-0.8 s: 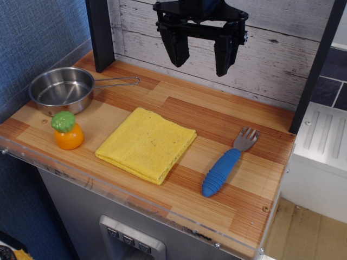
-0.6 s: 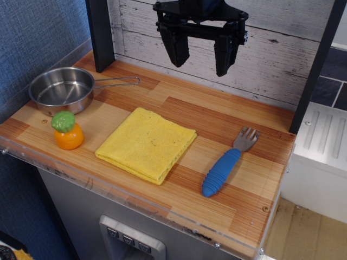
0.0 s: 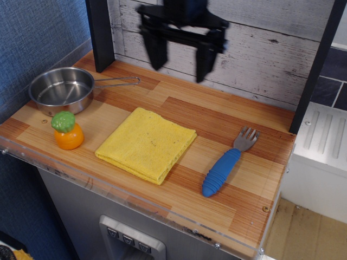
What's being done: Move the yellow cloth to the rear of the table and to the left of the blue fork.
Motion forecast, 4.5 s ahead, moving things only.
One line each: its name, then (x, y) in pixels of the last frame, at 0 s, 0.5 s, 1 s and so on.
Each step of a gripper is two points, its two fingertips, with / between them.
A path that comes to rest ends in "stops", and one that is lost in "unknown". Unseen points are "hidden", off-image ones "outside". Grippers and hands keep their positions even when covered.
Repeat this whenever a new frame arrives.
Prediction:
yellow folded cloth: (146, 144) (146, 144) (146, 144) (146, 144) (148, 142) (154, 138) (172, 125) (192, 110) (197, 107) (198, 106)
black robot gripper: (157, 69)/(200, 82) (122, 91)/(163, 104) (108, 117)/(147, 129) (110, 133)/(147, 145) (114, 143)/(150, 155) (123, 145)/(157, 156) (143, 132)/(176, 143) (165, 116)/(197, 126) (170, 111)/(202, 121) (172, 100)/(206, 108)

